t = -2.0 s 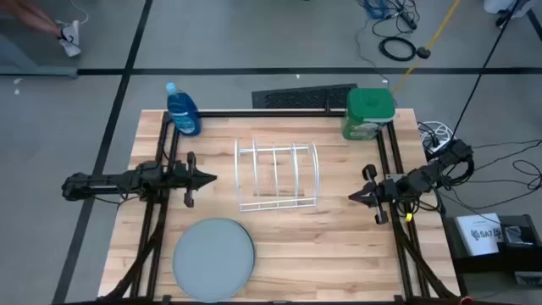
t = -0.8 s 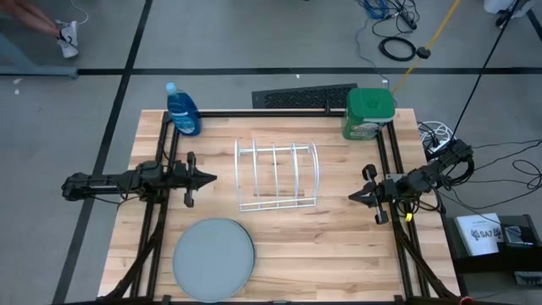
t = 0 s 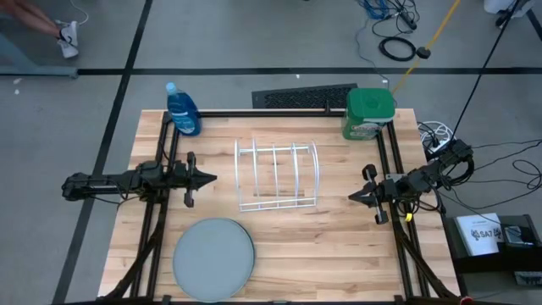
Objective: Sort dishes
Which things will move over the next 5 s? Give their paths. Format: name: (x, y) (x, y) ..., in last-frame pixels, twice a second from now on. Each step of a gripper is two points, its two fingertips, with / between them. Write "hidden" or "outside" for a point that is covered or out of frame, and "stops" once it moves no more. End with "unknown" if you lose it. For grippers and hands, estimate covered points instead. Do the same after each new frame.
green plate: (215, 258) (215, 258) (215, 258) (215, 258) (215, 258) (215, 259) (216, 259) (216, 259) (215, 258) (212, 254) (208, 249)
robot's left gripper: (217, 178)/(217, 178) (192, 164)/(192, 164) (196, 201)/(196, 201) (222, 200)/(222, 201) (204, 205)/(204, 213) (205, 214)/(204, 222) (206, 215)/(205, 223) (200, 216)/(200, 224) (201, 220)/(201, 228) (199, 222)/(199, 230) (198, 222)/(198, 222)
robot's right gripper: (349, 198)/(349, 198) (349, 198)/(349, 197) (351, 188)/(351, 187) (365, 168)/(364, 168) (370, 163)/(369, 163) (365, 167)/(365, 167) stops

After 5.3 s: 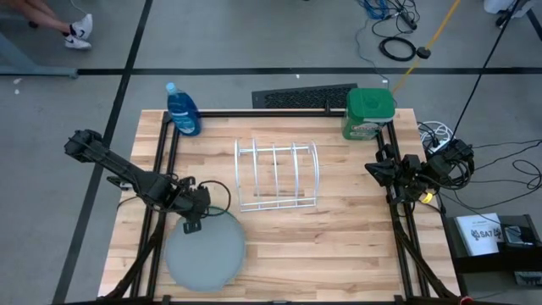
gray plate: (205, 249) (210, 249) (210, 250) (210, 251) (210, 251) (210, 251) (211, 251) (210, 250) (207, 248) (201, 249) (192, 255)
green plate: (206, 247) (209, 243) (209, 245) (209, 246) (209, 246) (209, 246) (209, 246) (209, 246) hidden hidden (192, 253)
robot's left gripper: (204, 207)/(204, 209) (207, 204)/(207, 209) (211, 206)/(212, 216) (221, 258)/(218, 269) (191, 241)/(192, 252) (173, 229)/(178, 238) (170, 234)/(174, 243) (175, 236)/(179, 245) (174, 235)/(178, 244) (170, 231)/(172, 234) (166, 228)/(166, 228)

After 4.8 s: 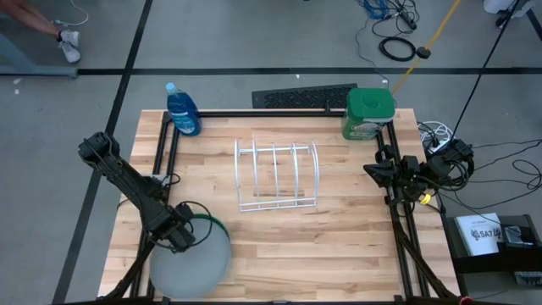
gray plate: (191, 258) (193, 251) (193, 251) (193, 251) (193, 251) (194, 250) (196, 250) (198, 249) (204, 248) (213, 235) (224, 222)
robot's left gripper: (168, 229)/(168, 230) (165, 220)/(165, 220) (183, 208)/(184, 212) (206, 207)/(206, 219) (219, 207)/(216, 219) (222, 211)/(217, 222) (223, 213)/(218, 223) (223, 213)/(222, 215) (224, 211)/(224, 211) (227, 196)/(227, 196) (225, 183)/(225, 183)

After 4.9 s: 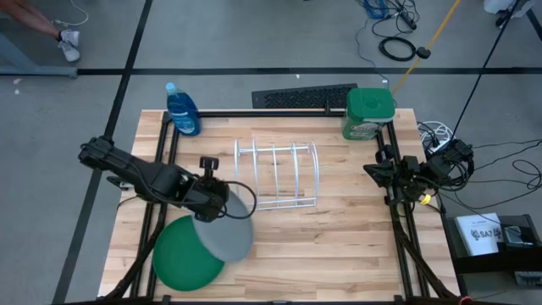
gray plate: (221, 224) (236, 214) (257, 213) (280, 235) (289, 243) (289, 243) (291, 243) (295, 239) (299, 239) (291, 241) (277, 236)
robot's left gripper: (224, 186)/(224, 186) (228, 178)/(228, 178) (230, 178)/(230, 178) (228, 183)/(230, 194) (250, 230)/(245, 240) (258, 243)/(250, 249) (261, 246)/(255, 249) (263, 249)/(263, 250) (268, 252)/(268, 252) (261, 257)/(261, 257) (238, 249)/(238, 249)

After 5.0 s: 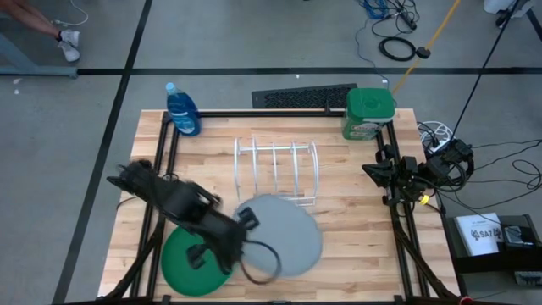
gray plate: (277, 236) (277, 189) (285, 155) (301, 159) (292, 206) (281, 213) (271, 222) (264, 223) (267, 220) (270, 219) (273, 212)
robot's left gripper: (238, 249)/(238, 249) (228, 218)/(228, 218) (255, 197)/(255, 197) (276, 187)/(276, 187) (245, 227)/(245, 227) (234, 232)/(234, 232) (224, 231)/(224, 231) (216, 234)/(216, 234) (218, 233)/(218, 233) (221, 231)/(221, 231) (239, 219)/(236, 224)
robot's right gripper: (363, 167)/(363, 167) (363, 168)/(363, 167) (363, 168)/(363, 167) (363, 168)/(363, 167) (365, 169)/(365, 168) (348, 187)/(347, 182) (321, 220)/(318, 201) (325, 222)/(321, 204) (321, 228)/(317, 210) (312, 227)/(310, 217) (311, 223)/(311, 223)

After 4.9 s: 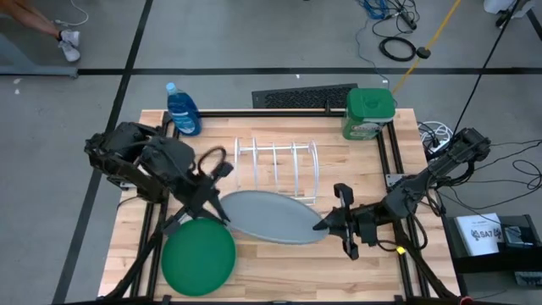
gray plate: (273, 218) (275, 191) (271, 148) (254, 148) (253, 151) (252, 154) (251, 156) (250, 157) (249, 158) (248, 160) (246, 162)
robot's left gripper: (232, 222)/(231, 224) (238, 176)/(236, 188) (214, 145)/(217, 157) (210, 161)/(213, 173) (209, 161)/(211, 173) (209, 159)/(211, 171) (208, 159)/(211, 171) (209, 159)/(211, 171) (209, 159)/(211, 171) (209, 159)/(211, 171) (211, 166)/(214, 178)
robot's right gripper: (312, 226)/(312, 225) (311, 215)/(311, 214) (296, 186)/(296, 186) (265, 180)/(265, 180) (258, 180)/(258, 180) (256, 178)/(257, 177) (255, 178)/(255, 178) (254, 178)/(255, 178) (253, 180)/(254, 180) (247, 187)/(250, 184) (243, 194)/(249, 185)

